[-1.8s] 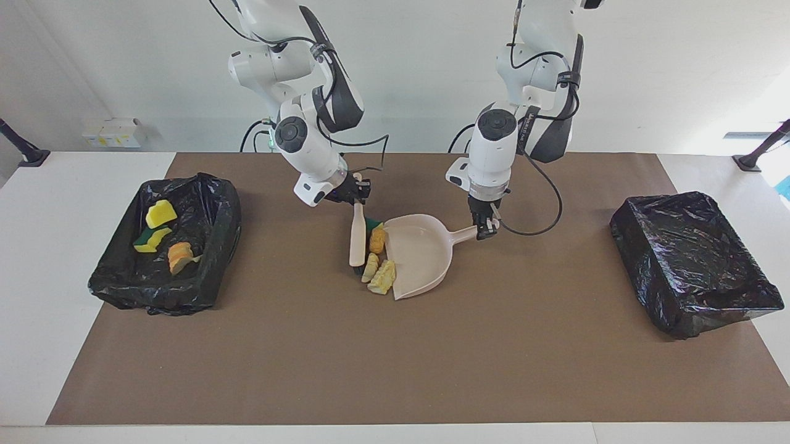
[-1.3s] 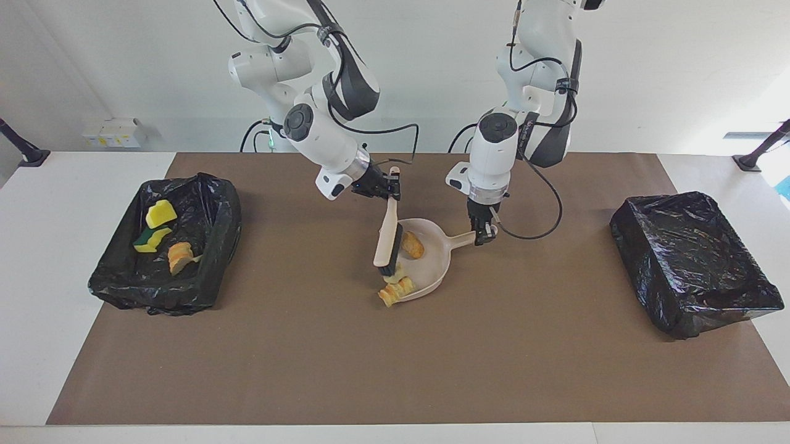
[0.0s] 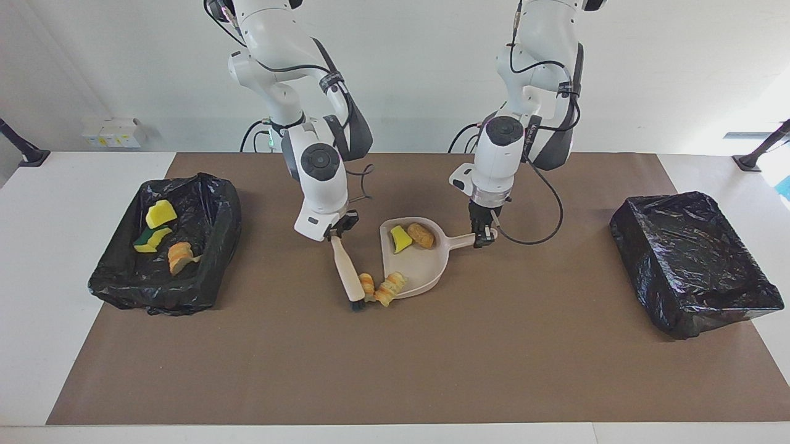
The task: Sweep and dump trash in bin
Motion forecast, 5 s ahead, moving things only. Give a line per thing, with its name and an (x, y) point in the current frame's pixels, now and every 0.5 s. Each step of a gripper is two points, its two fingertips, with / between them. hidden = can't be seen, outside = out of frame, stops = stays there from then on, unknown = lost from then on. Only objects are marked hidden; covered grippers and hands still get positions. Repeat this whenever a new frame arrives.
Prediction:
beige hand brush: (348, 270) (378, 257) (376, 244) (362, 218) (371, 186) (394, 192) (398, 196) (402, 199) (401, 199) stops
beige dustpan: (417, 257) (415, 257) (414, 257) (424, 258) (473, 260) (531, 251) (580, 237) (638, 214) (679, 208) (724, 227) (726, 239)
yellow-green sponge piece: (400, 238) (399, 238) (398, 238) (406, 240) (451, 240) (507, 229) (555, 216) (610, 195) (650, 190) (682, 211) (659, 225)
brown toy potato: (421, 234) (420, 234) (419, 234) (427, 235) (474, 234) (530, 225) (578, 214) (635, 194) (675, 186) (712, 202) (693, 218)
small toy croissant: (365, 286) (410, 274) (411, 275) (421, 278) (471, 281) (528, 274) (576, 260) (634, 236) (676, 230) (717, 249) (706, 266)
striped toy pastry: (389, 289) (430, 267) (430, 262) (434, 263) (487, 265) (546, 257) (595, 244) (655, 221) (697, 215) (720, 231) (670, 241)
robot's left gripper: (474, 239)/(477, 248) (473, 238)/(476, 247) (469, 238)/(472, 247) (484, 239)/(489, 248) (533, 237)/(539, 248) (597, 232)/(603, 243) (665, 217)/(671, 227) (725, 189)/(732, 198) (780, 188)/(789, 198) outside outside
robot's right gripper: (329, 238)/(338, 236) (365, 223)/(374, 221) (373, 203)/(382, 201) (353, 166)/(363, 166) (366, 155)/(374, 155) (388, 162)/(396, 162) (396, 169)/(404, 169) (395, 170)/(403, 169) (394, 170)/(403, 170) (381, 174)/(411, 175) (371, 176)/(403, 177)

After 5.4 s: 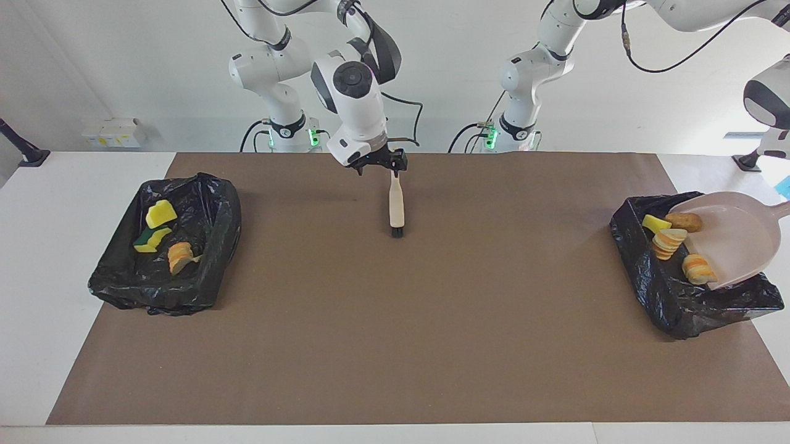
beige dustpan: (733, 238) (748, 221) (690, 226) (632, 240) (585, 269) (542, 287) (477, 299) (420, 297) stops
brown toy potato: (684, 222) (686, 237) hidden (684, 239) stops
robot's left gripper: outside outside (776, 180)/(786, 191) (707, 198)/(717, 208) (623, 214)/(635, 222) (546, 228)/(559, 231) (465, 237)/(477, 238) (411, 240)/(423, 240) (399, 240)/(411, 239) (404, 240)/(430, 237) (459, 250)/(493, 244)
robot's right gripper: (344, 166)/(378, 169) (273, 162)/(310, 164) (234, 159)/(274, 164) (200, 153)/(241, 158) (197, 150)/(238, 155) (186, 151)/(228, 156) stops

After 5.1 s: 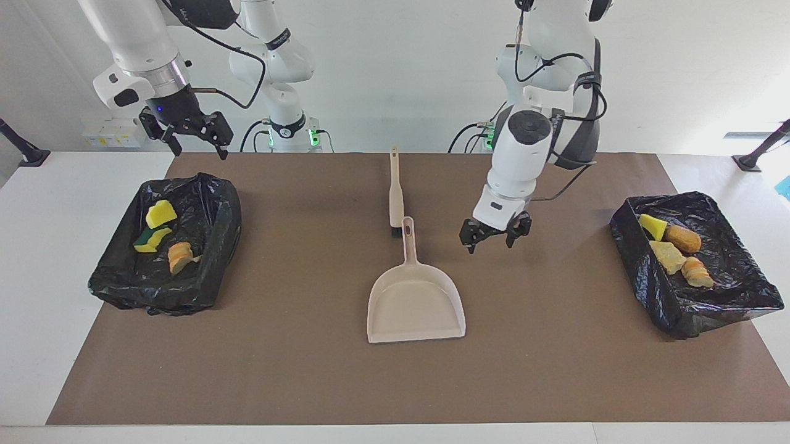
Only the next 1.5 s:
robot's left gripper: (476, 252)/(510, 247) (543, 252)/(580, 251) (589, 217)/(630, 222) (599, 194)/(642, 199)

